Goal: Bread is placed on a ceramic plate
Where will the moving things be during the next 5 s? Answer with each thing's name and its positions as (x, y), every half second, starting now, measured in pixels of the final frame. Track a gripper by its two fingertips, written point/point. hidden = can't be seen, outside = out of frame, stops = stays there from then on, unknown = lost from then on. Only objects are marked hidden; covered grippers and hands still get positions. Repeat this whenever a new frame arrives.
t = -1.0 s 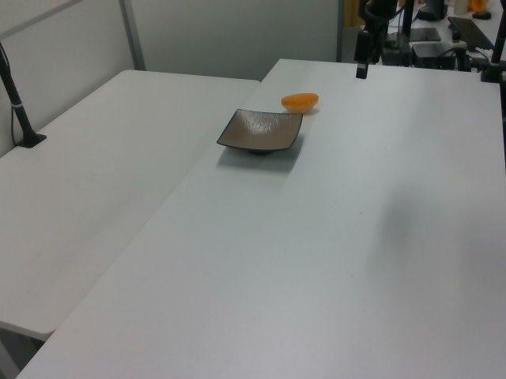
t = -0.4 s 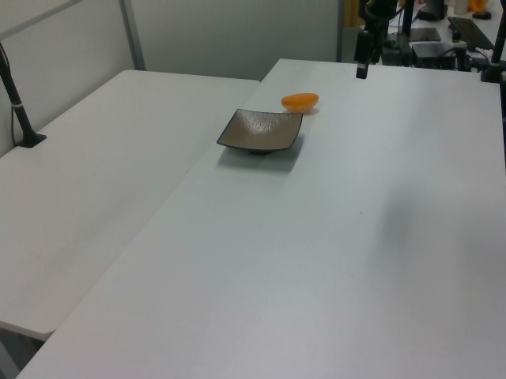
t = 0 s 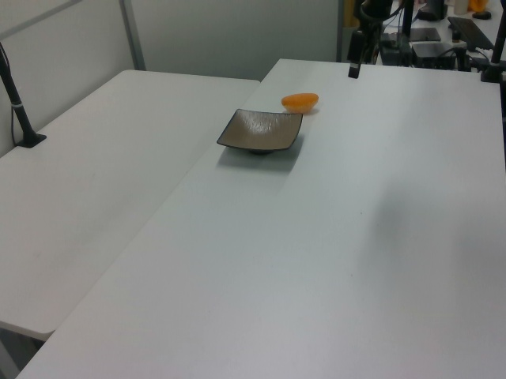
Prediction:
orange bread roll: (300, 102) (300, 102) (300, 102) (300, 102) (300, 102) (299, 102) (298, 101) (297, 101) (296, 101) (287, 82) (267, 74)
gripper: (365, 63)/(353, 78) (330, 69)/(322, 88) (320, 68)/(316, 90) (321, 74)/(318, 96) (316, 85)/(314, 107) (316, 87)/(314, 108) (314, 98)/(313, 105) (314, 97)/(313, 104) (314, 100)/(313, 102) (307, 84)/(307, 87) (286, 70)/(286, 72)

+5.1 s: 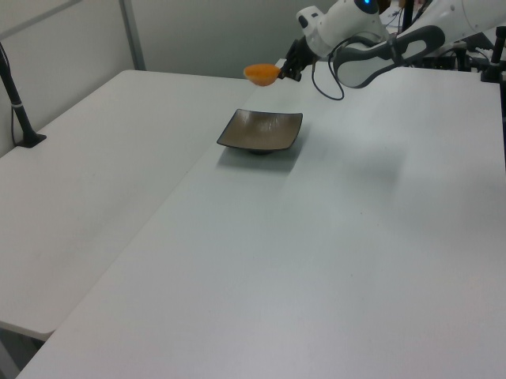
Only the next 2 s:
orange bread roll: (262, 74) (253, 105) (268, 134) stops
gripper: (281, 74)/(280, 76) (271, 100)/(271, 105) (272, 93)/(274, 118) (283, 79)/(279, 103) (305, 80)/(300, 101)

